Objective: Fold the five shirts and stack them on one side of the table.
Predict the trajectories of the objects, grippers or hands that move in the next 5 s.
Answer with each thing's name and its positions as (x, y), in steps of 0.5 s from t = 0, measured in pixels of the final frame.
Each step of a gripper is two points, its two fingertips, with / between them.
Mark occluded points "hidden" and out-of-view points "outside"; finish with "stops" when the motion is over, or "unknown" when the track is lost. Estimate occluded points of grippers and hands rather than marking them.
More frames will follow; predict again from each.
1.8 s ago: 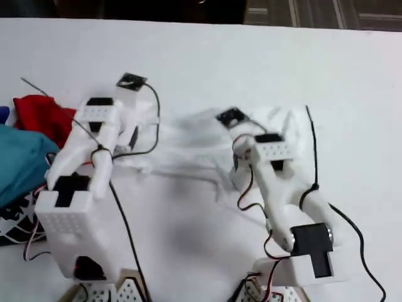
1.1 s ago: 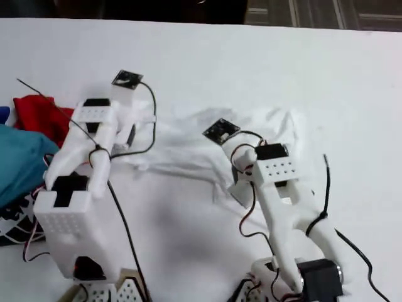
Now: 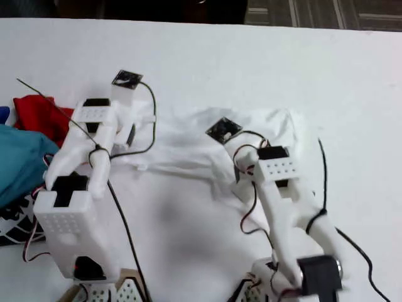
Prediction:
white shirt: (211, 148) (211, 152) (211, 154) (211, 154) (211, 152) (209, 145) (205, 135) stops
right gripper: (242, 192)/(247, 189) (242, 202)/(247, 199) (237, 212)/(242, 209) (239, 209)/(244, 207) (241, 203)/(246, 200) (244, 180)/(249, 178) (252, 137)/(258, 135) (259, 111)/(264, 109) (270, 101)/(275, 100) (217, 121)/(222, 119) (219, 115)/(224, 113)

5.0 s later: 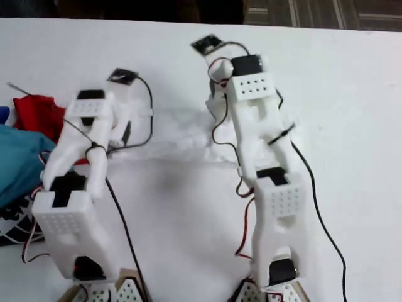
white shirt: (204, 133) (204, 133) (204, 133) (204, 133) (204, 133) (204, 134) (201, 134) (191, 134) (184, 133) (211, 131) (221, 132)
teal shirt: (26, 164) (26, 164) (21, 165) (11, 166) stops
red shirt: (60, 129) (62, 131) (55, 132) (31, 136) stops
black shirt with white print: (41, 206) (41, 206) (39, 203) (31, 196) stops
left gripper: (122, 145)/(117, 144) (74, 150)/(69, 150) (35, 158)/(30, 159) (13, 159)/(9, 160) (68, 131)/(57, 129) (122, 134)/(97, 125) (122, 141)/(97, 133) (113, 136)/(106, 134) (113, 129)/(109, 128) (189, 125)/(185, 123) (233, 133)/(229, 129)
right gripper: (219, 115)/(224, 113) (191, 127)/(196, 124) (200, 125)/(205, 122) (236, 127)/(241, 125) (282, 167)/(287, 167) (295, 197)/(300, 199) (292, 204)/(297, 206) (292, 204)/(297, 206) (294, 204)/(299, 206) (311, 201)/(316, 203) (316, 200)/(321, 203)

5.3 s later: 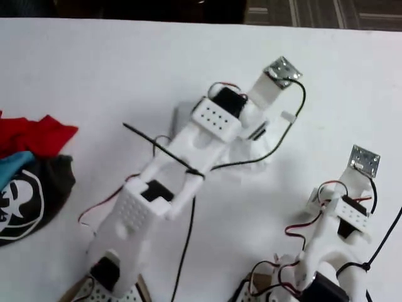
white shirt: (223, 133) (223, 134) (224, 134) (224, 133) (223, 134) (222, 136) (222, 137) (223, 136) (229, 133) (230, 134) (234, 132)
left gripper: (250, 137)/(246, 132) (245, 147)/(241, 142) (243, 154)/(239, 150) (239, 148)/(235, 144) (195, 133)/(191, 130) (183, 137)/(178, 134) (174, 119)/(169, 117) (173, 119)/(168, 118) (169, 117)/(164, 115) (149, 120)/(142, 118) (123, 124)/(113, 122)
right gripper: (316, 200)/(321, 203) (316, 200)/(321, 203) (316, 200)/(321, 203) (316, 200)/(321, 203) (316, 200)/(321, 203) (306, 187)/(313, 189) (280, 162)/(293, 162) (248, 156)/(268, 152) (265, 147)/(280, 146) (263, 132)/(270, 131) (259, 122)/(265, 120)

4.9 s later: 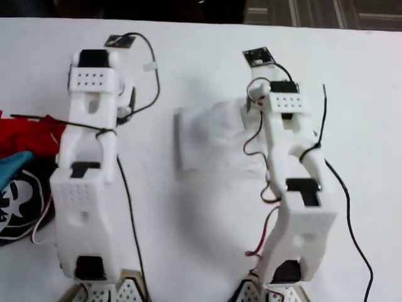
white shirt: (229, 134) (253, 126) (277, 117) (299, 111) (309, 110) (319, 110) (328, 109) stops
teal shirt: (11, 167) (11, 167) (11, 167) (11, 167) (11, 167) (11, 167) (11, 167) (11, 167) (13, 161) (15, 152) (68, 115)
red shirt: (31, 136) (31, 136) (31, 136) (31, 136) (31, 136) (31, 136) (31, 136) (31, 136) (35, 135) (40, 135) (69, 142)
left gripper: (128, 121)/(117, 120) (107, 132)/(93, 130) (86, 143)/(69, 141) (67, 151)/(47, 151) (55, 154)/(34, 155) (43, 156)/(22, 160) (34, 157)/(13, 164) outside outside (5, 157)/(0, 157) (69, 99)/(62, 98)
right gripper: (254, 123)/(260, 122) (280, 114)/(285, 114) (305, 105)/(310, 106) (327, 98)/(332, 100) (339, 95)/(344, 97) (350, 92)/(355, 95) (359, 89)/(364, 92) (356, 86)/(362, 89) (330, 125)/(336, 126) (289, 191)/(294, 191) (284, 220)/(290, 221)

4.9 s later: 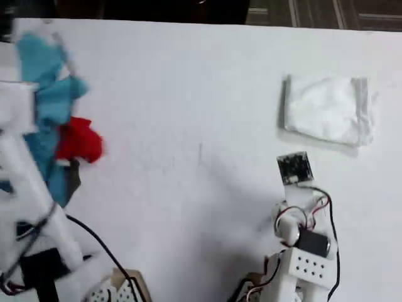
teal shirt: (41, 115) (153, 137) (194, 157) (199, 168) (203, 179) stops
red shirt: (66, 140) (66, 147) (62, 148) stops
left gripper: (41, 101)/(35, 101) (153, 120)/(146, 117) (182, 145)/(175, 140) (170, 160)/(161, 156) (157, 176)/(148, 171) (163, 187)/(154, 182) (151, 183)/(142, 178) (137, 177)/(130, 173) (172, 205)/(163, 198) (189, 228)/(178, 216) (189, 229)/(178, 216)

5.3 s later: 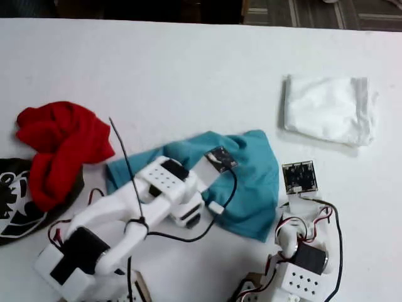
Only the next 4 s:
left gripper: (188, 227)/(178, 214) (172, 206)/(167, 201) (155, 192)/(148, 187) (138, 178)/(129, 173) (139, 205)/(130, 199) (137, 210)/(121, 201) (132, 196)/(109, 184) (129, 200)/(107, 188) (130, 188)/(114, 180)

